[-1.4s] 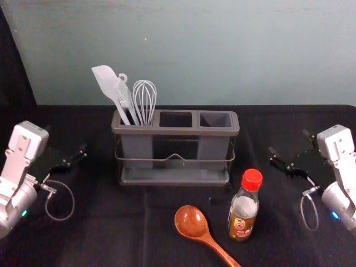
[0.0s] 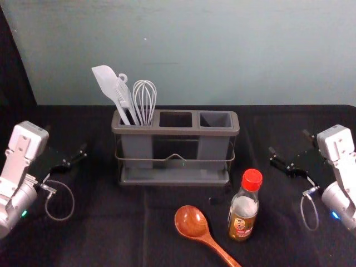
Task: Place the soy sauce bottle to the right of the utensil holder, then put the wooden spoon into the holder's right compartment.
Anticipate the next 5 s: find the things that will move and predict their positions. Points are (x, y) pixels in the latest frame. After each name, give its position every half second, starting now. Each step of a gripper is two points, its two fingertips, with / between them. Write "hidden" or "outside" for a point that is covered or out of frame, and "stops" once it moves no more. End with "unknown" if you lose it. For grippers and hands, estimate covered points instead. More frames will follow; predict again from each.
robot's right gripper: (270, 150)/(302, 132) (270, 150)/(302, 132) (270, 150)/(302, 132) (270, 150)/(302, 132) (270, 150)/(302, 132) (273, 155)/(305, 136) (281, 174)/(316, 152) (279, 191)/(312, 168) (247, 194)/(277, 168) (227, 185)/(256, 160) (227, 184)/(252, 162)

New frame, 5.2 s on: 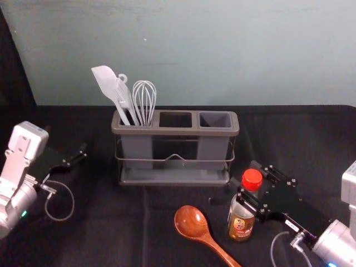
soy sauce bottle with red cap: (244, 207) (255, 198) (262, 183) (264, 160) (258, 148) (253, 146) (251, 146) stops
robot's right gripper: (230, 182)/(250, 164) (239, 176)/(251, 166) (259, 155)/(271, 147) (261, 130)/(272, 123) (252, 120)/(264, 113) (246, 117)/(257, 111) (245, 118)/(256, 112) (245, 115)/(262, 106) (246, 106)/(277, 88) (220, 130)/(252, 107) (187, 180)/(219, 155)

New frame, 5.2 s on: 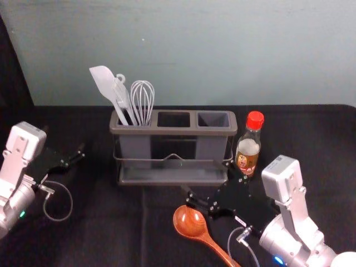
wooden spoon: (202, 234) (202, 234) (202, 234) (202, 234) (202, 234) (202, 234) (202, 234) (202, 234) (202, 234) (204, 233) (209, 222)
robot's right gripper: (184, 187)/(214, 161) (184, 186)/(215, 160) (176, 208)/(205, 182) (179, 221)/(209, 198) (170, 227)/(199, 205) (171, 231)/(199, 208) (171, 232)/(199, 209) (173, 232)/(201, 209) (173, 231)/(199, 210) (175, 232)/(198, 212) (175, 217)/(200, 196)

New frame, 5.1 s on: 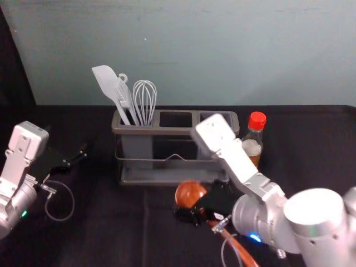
wooden spoon: (210, 219) (217, 191) (225, 163) (230, 140) (232, 128) (227, 95) (219, 69) (211, 56) (207, 62) (205, 80) (203, 97)
robot's right gripper: (175, 207)/(201, 186) (181, 145)/(215, 122) (199, 119)/(240, 97) (198, 120)/(239, 98) (202, 114)/(242, 92) (198, 75)/(233, 53) (192, 39)/(223, 19) (187, 27)/(218, 10) (182, 36)/(214, 21) (180, 58)/(211, 44) (182, 75)/(212, 61)

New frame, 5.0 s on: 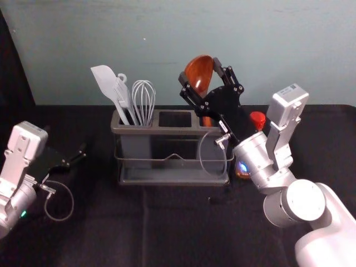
wooden spoon: (203, 97) (205, 107) (207, 116) (205, 116) stops
robot's right gripper: (182, 75)/(212, 61) (184, 85)/(214, 71) (182, 86)/(217, 70) (188, 64)/(227, 46) (246, 34)/(291, 15) (286, 67)/(327, 51) (285, 109)/(321, 95) (285, 118)/(320, 105) stops

